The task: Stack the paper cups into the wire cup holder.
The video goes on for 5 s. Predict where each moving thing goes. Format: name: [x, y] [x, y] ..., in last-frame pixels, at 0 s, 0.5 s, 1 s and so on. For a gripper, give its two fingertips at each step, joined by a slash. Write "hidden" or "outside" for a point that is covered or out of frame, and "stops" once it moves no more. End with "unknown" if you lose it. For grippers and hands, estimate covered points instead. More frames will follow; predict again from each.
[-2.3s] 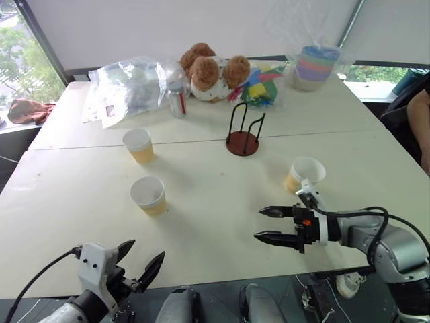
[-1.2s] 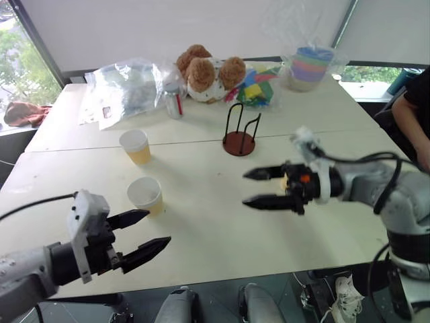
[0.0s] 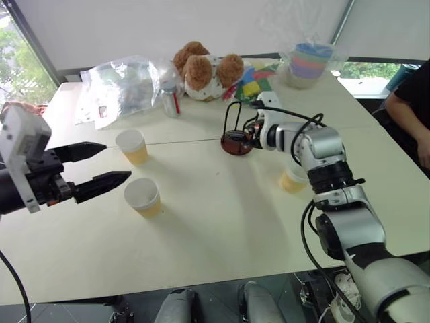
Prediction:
wire cup holder with wooden base: [239, 132] [230, 136] [220, 160] [220, 176] stops
yellow and white paper cup: [301, 176] [301, 176] [301, 176] [301, 176] [301, 176] [301, 176] [295, 160] [281, 121] [255, 108] [227, 132] [219, 170]
left gripper: [107, 147]/[132, 173] [107, 151]/[131, 176] [113, 153]/[133, 178] [124, 157]/[142, 184] [139, 168]/[152, 199] [155, 179]/[162, 214] [156, 179]/[164, 214] [148, 172]/[158, 205] [142, 168]/[153, 200] stops
right gripper: [243, 127]/[225, 134] [230, 131]/[228, 134] [223, 155]/[221, 159] [232, 168]/[231, 176] [259, 165]/[258, 181] [286, 161]/[285, 186] [292, 152]/[291, 177] [282, 122]/[281, 134] [261, 112]/[259, 118] [236, 133]/[234, 140] [226, 142]/[239, 162]

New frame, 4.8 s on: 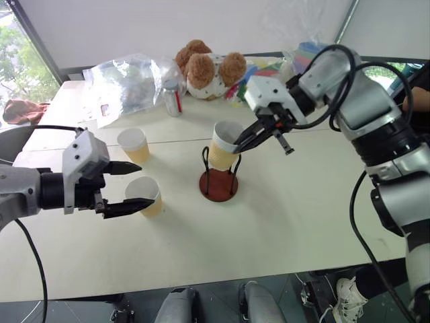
yellow and white paper cup: [226, 145] [219, 170] [220, 170] [220, 170] [220, 170] [222, 170] [227, 170] stops
yellow and white paper cup: [144, 196] [144, 196] [144, 196] [144, 196] [143, 186] [172, 159] [221, 124] [224, 141] [227, 155] [228, 166] [229, 167]
yellow and white paper cup: [134, 146] [134, 146] [134, 146] [134, 146] [134, 146] [137, 145] [142, 143] stops
left gripper: [142, 168]/[155, 201] [137, 173]/[147, 207] [129, 184]/[133, 221] [142, 192]/[141, 220] [146, 192]/[147, 203] [172, 167]/[174, 171] [218, 130]/[220, 136] [221, 146]/[222, 153] [236, 137]/[222, 163] [186, 123]/[182, 151] [123, 118]/[129, 147]
right gripper: [234, 145]/[232, 153] [232, 151]/[241, 170] [242, 165]/[246, 184] [243, 172]/[245, 189] [246, 174]/[246, 190] [256, 173]/[254, 188] [269, 170]/[265, 185] [275, 173]/[269, 186] [276, 175]/[269, 188] [265, 164]/[260, 180] [252, 153]/[249, 172]

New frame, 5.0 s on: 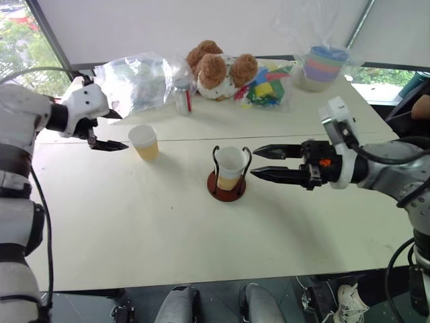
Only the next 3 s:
yellow and white paper cup: [142, 143] [142, 143] [142, 140] [152, 130] [188, 135] [224, 139] [227, 158]
left gripper: [123, 118]/[129, 147] [138, 132]/[141, 155] [147, 143]/[148, 150] [156, 137]/[157, 140] [188, 140]/[189, 145] [220, 143]/[222, 150] [235, 112]/[226, 141]
right gripper: [252, 153]/[249, 172] [257, 154]/[254, 172] [261, 153]/[257, 171] [268, 157]/[262, 173] [278, 164]/[272, 179] [289, 171]/[281, 185] [288, 171]/[279, 184]

